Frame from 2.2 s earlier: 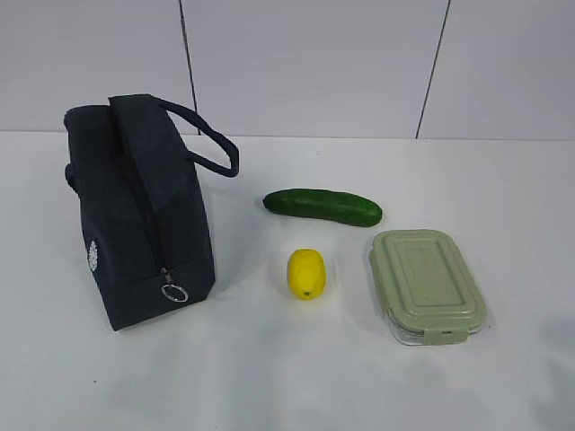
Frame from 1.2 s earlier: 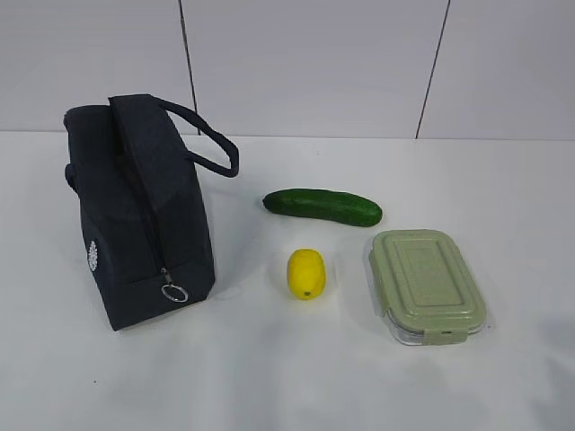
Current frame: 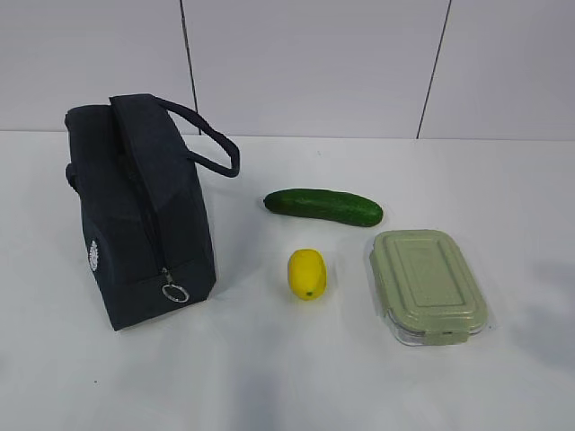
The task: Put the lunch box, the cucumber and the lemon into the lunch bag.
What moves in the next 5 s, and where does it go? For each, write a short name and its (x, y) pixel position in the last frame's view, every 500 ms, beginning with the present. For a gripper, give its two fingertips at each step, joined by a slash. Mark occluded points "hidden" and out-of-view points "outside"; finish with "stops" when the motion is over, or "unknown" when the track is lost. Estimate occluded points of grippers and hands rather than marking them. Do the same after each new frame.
robot's right gripper: outside outside outside (563, 175)/outside (502, 223)/(537, 238) (461, 240)/(487, 255) (446, 252)/(469, 271) (443, 267)/(466, 287) (433, 270)/(455, 293) (431, 260)/(453, 283) (431, 268)/(453, 290)

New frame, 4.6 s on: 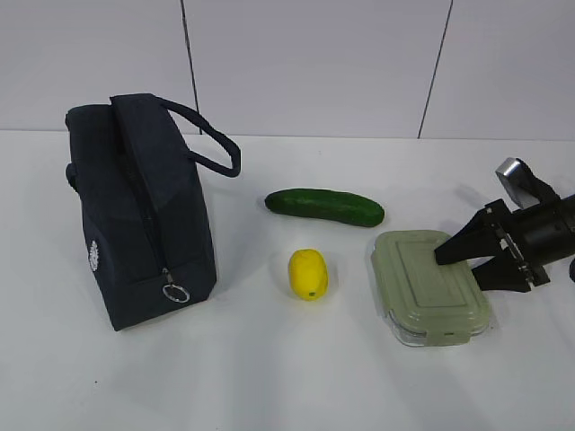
green-lidded lunch box: (429, 286) (418, 288) (410, 290) (409, 291) (409, 291) (407, 285) (412, 272) (418, 246) (416, 214) (411, 199) (398, 192)
robot's right gripper: (432, 263)/(454, 286) (422, 271)/(444, 292) (415, 274)/(436, 294) (417, 276)/(431, 290) (417, 277)/(431, 290) (416, 273)/(430, 287) (421, 252)/(435, 265) (425, 237)/(441, 251) (425, 197)/(440, 212) (419, 184)/(434, 201) (407, 178)/(421, 195)

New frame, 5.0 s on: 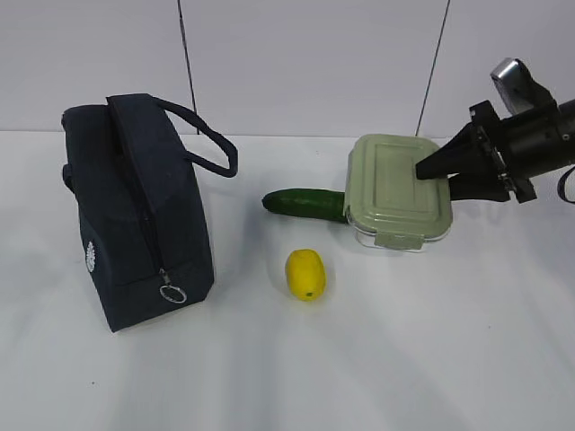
dark navy lunch bag: (144, 212) (144, 212) (144, 212) (144, 212) (144, 212) (142, 212) (122, 197) (126, 222) (144, 232) (157, 238) (167, 247)
green-lidded lunch box: (398, 192) (400, 173) (401, 171) (399, 168) (392, 166) (391, 165) (389, 158) (359, 163) (330, 151) (294, 121) (258, 99)
robot's left gripper: outside outside/(4, 184) (36, 137)/(60, 116) (69, 164)/(88, 142) (88, 170)/(105, 147) (98, 161)/(101, 158) (93, 151)/(93, 150) (95, 159)/(96, 158) (126, 171)/(127, 171) (126, 172)/(127, 172) (154, 182)/(155, 182)
robot's right gripper: (407, 178)/(421, 195) (409, 158)/(423, 175) (410, 156)/(424, 173) (408, 151)/(422, 169) (401, 151)/(415, 169) (400, 151)/(414, 169) (401, 147)/(414, 166) (361, 152)/(376, 169) (343, 138)/(358, 157) (298, 118)/(312, 142) (275, 77)/(289, 102)

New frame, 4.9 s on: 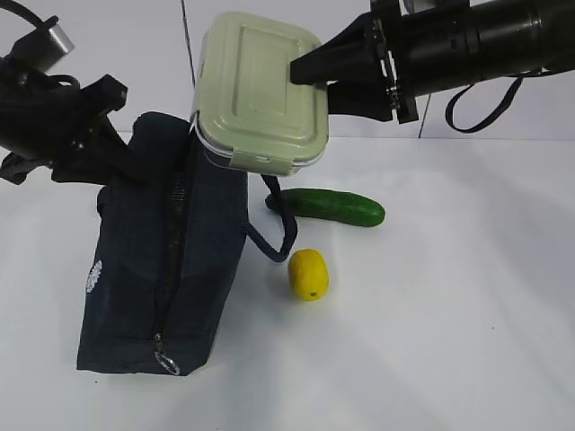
dark navy lunch bag: (167, 246) (168, 251) (170, 255) (168, 259) (156, 259) (146, 254) (127, 244) (116, 250) (122, 258) (125, 257) (144, 265)
green-lidded lunch box: (261, 93) (247, 131) (234, 168) (223, 199) (216, 214) (191, 224) (168, 211) (161, 212) (164, 224) (166, 233) (171, 252)
yellow lemon: (306, 274) (306, 274) (306, 274) (308, 273) (314, 272) (312, 269) (309, 266) (307, 272) (306, 272) (306, 272) (326, 267)
robot's left gripper: (152, 181)/(153, 181) (155, 180)/(156, 180) (156, 181)/(156, 181) (159, 184)/(160, 184) (165, 179)/(165, 179) (167, 179)/(168, 179) (175, 182)/(176, 182) (177, 187)/(177, 186) (179, 188)/(179, 188) (185, 186)/(185, 186) (192, 191)/(193, 191)
robot's right gripper: (276, 82)/(290, 106) (237, 100)/(253, 124) (223, 142)/(240, 160) (232, 186)/(250, 200) (225, 200)/(243, 211) (194, 214)/(215, 223) (160, 207)/(182, 214) (150, 207)/(169, 208) (149, 211)/(167, 209) (146, 205)/(167, 214) (151, 217)/(174, 224)

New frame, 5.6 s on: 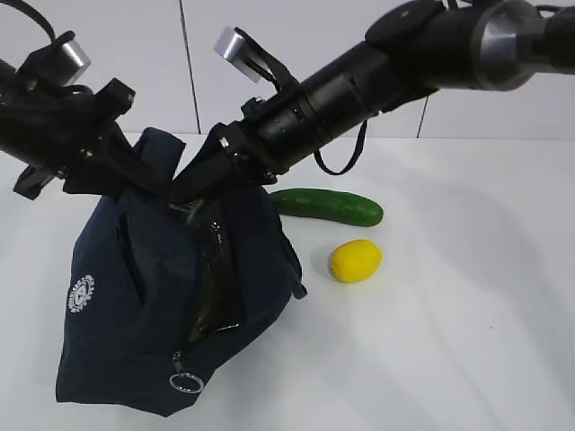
dark navy lunch bag: (172, 278) (161, 277) (153, 277) stops
green-lidded lunch box: (178, 278) (167, 281) (158, 284) stops
robot's left gripper: (162, 192)/(162, 192) (139, 194)/(140, 194) (137, 196)/(138, 196) (137, 196)/(138, 196) (137, 194)/(138, 194) stops
robot's right gripper: (160, 205)/(183, 202) (235, 222)/(258, 210) (247, 183)/(274, 180) (308, 193)/(343, 189) (321, 218)/(359, 224) (342, 256)/(382, 263) (335, 251)/(374, 261) (327, 259)/(365, 271) stops

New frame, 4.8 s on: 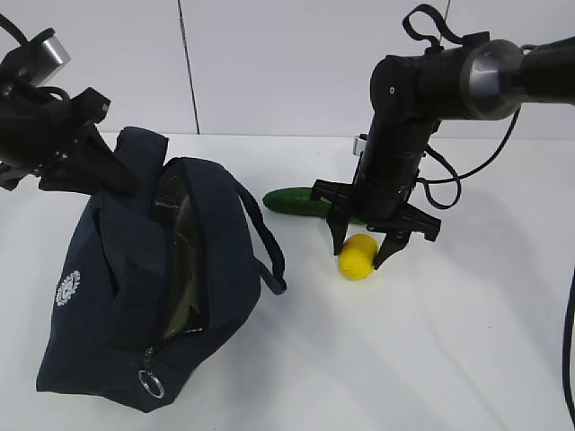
yellow lemon: (358, 257) (361, 249) (364, 241) (286, 186) (228, 155) (200, 160) hidden hidden hidden hidden hidden
robot's right gripper: (329, 257)/(365, 269) (332, 259)/(364, 268) (337, 248)/(369, 255) (270, 169)/(302, 180) (194, 146)/(224, 164) (160, 162)/(193, 177) (170, 174)/(203, 183) (162, 172)/(200, 183) (256, 154)/(287, 145) (331, 162)/(345, 134) (323, 173)/(329, 144)

